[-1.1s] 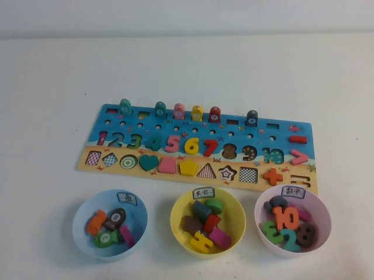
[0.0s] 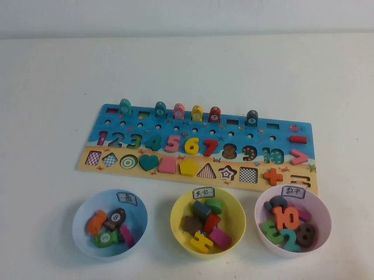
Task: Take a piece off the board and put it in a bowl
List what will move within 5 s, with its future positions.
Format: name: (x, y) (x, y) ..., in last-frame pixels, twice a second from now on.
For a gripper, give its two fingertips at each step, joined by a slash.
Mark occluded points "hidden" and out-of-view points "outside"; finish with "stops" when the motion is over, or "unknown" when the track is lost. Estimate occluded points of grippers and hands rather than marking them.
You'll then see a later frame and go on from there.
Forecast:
teal fish piece: (125, 107) (125, 107) (125, 107) (125, 107) (125, 107) (125, 107) (125, 107) (125, 107) (125, 107) (124, 104) (122, 96)
robot's left gripper: outside outside outside (23, 99)/(23, 99) (93, 43)/(93, 43) (111, 73)/(111, 73) (98, 88)/(120, 94) (109, 98)/(129, 104) (123, 104)/(131, 106) (122, 104)/(131, 106) (120, 92)/(129, 94)

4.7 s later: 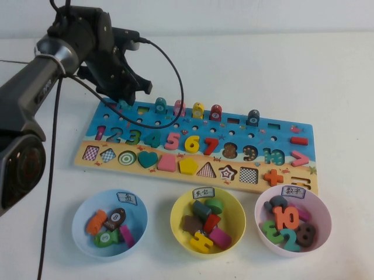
teal fish piece: (124, 101) (122, 93) (119, 84) (123, 155) (127, 225) (109, 217) hidden hidden (106, 218) stops
robot's left gripper: (121, 97)/(130, 99) (120, 92)/(128, 94) (115, 78)/(125, 81) (166, 177)/(175, 185) (125, 212)/(136, 219) (99, 205)/(123, 215) (99, 182)/(128, 196) (66, 240)/(69, 242) (42, 255)/(42, 255) outside outside

